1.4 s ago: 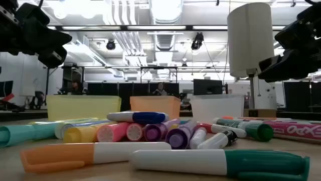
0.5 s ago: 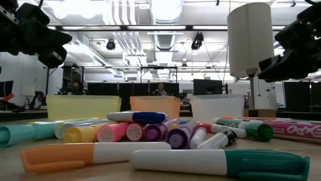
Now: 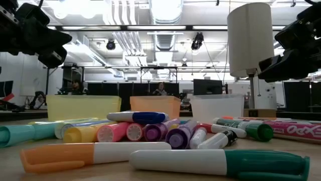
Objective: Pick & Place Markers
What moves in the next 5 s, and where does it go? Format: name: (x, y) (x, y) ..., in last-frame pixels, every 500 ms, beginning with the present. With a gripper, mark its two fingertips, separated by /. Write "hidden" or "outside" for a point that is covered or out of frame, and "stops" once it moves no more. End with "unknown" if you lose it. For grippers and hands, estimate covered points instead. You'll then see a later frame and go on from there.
orange Expo marker: (257, 121) (257, 121) (257, 121) (257, 121) (257, 121) (257, 121) (257, 121) (257, 121) (256, 115) (245, 103) (228, 88)
robot's left gripper: (67, 42)/(67, 42) (67, 42)/(67, 42) (67, 42)/(67, 42) (70, 25)/(70, 25) (74, 27)/(74, 27) (75, 29)/(75, 29) (75, 29)/(75, 29) (75, 31)/(75, 31) (75, 31)/(75, 31) (76, 32)/(76, 32) (76, 35)/(76, 35)
robot's right gripper: (259, 78)/(259, 78) (259, 78)/(259, 78) (256, 76)/(256, 76) (258, 79)/(258, 79) (250, 65)/(252, 74) (249, 98)/(253, 101) (260, 117)/(262, 116) (262, 129)/(264, 127) (262, 127)/(263, 127) (235, 85)/(237, 87) (219, 74)/(221, 75)

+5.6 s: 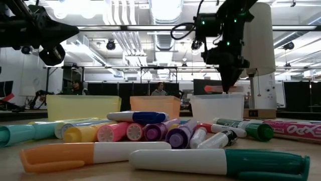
robot's right gripper: (225, 92)/(227, 92) (226, 104)/(227, 104) (226, 110)/(227, 109) (225, 110)/(227, 108) (219, 98)/(221, 97) (226, 88)/(228, 90) (249, 77)/(251, 81) (257, 69)/(258, 75) (280, 88)/(281, 93) (288, 109)/(289, 113) (296, 123)/(297, 125)

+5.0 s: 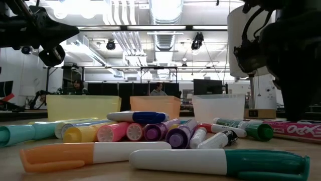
black Expo marker: (298, 125) (301, 125) (277, 95) (244, 73) (224, 75) hidden hidden hidden hidden hidden hidden
robot's right gripper: (296, 123)/(297, 125) (308, 142)/(308, 142) (285, 108)/(284, 109) (231, 70)/(231, 70) (218, 76)/(219, 76) (217, 95)/(218, 95) (220, 107)/(222, 107) (223, 111)/(226, 110) (215, 100)/(220, 100) (209, 87)/(213, 88) (228, 77)/(231, 80)

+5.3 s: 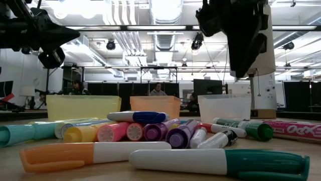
red Expo marker: (296, 125) (296, 125) (296, 125) (297, 125) (299, 124) (301, 123) (279, 96) (237, 72) (224, 78) (224, 89) (226, 101)
robot's right gripper: (236, 71)/(240, 78) (250, 91)/(256, 97) (256, 113)/(263, 118) (254, 135)/(260, 136) (259, 132)/(259, 131) (263, 132)/(262, 130) (242, 101)/(242, 101) (205, 71)/(206, 70) (202, 80)/(204, 79) (204, 93)/(207, 92) (204, 98)/(208, 97)

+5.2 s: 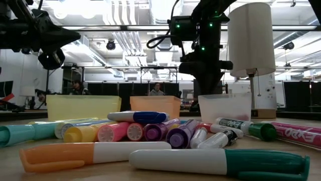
red Expo marker: (227, 106) (227, 110) (228, 114) stops
pink Expo marker: (308, 136) (308, 136) (308, 136) (308, 136) (308, 136) (308, 136) (307, 127) (304, 97) (258, 65) (225, 71) (220, 76)
robot's left gripper: (77, 40)/(77, 40) (76, 39)/(76, 39) (73, 8)/(73, 8) outside outside outside stops
robot's right gripper: (204, 98)/(209, 96) (211, 85)/(216, 85) (240, 71)/(250, 75) (239, 53)/(263, 67) (268, 71)/(302, 83) (308, 133)/outside outside outside (254, 69)/(259, 69) (224, 74)/(228, 74) (219, 79)/(223, 79)

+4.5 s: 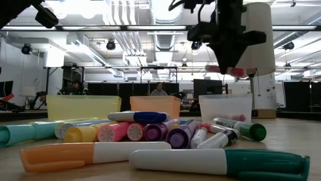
pink Expo marker: (226, 70) (220, 75) (225, 85) (228, 97) (231, 107) (231, 113) stops
green Expo marker: (240, 128) (247, 128) (243, 128) stops
robot's right gripper: (225, 74)/(229, 74) (219, 79)/(223, 79) (223, 89)/(227, 89) (229, 100)/(233, 100) (232, 110)/(236, 109) (219, 104)/(228, 103) (202, 80)/(211, 82) (167, 53)/(177, 61) (178, 42)/(188, 51) (209, 84)/(222, 89) (219, 101)/(231, 103)

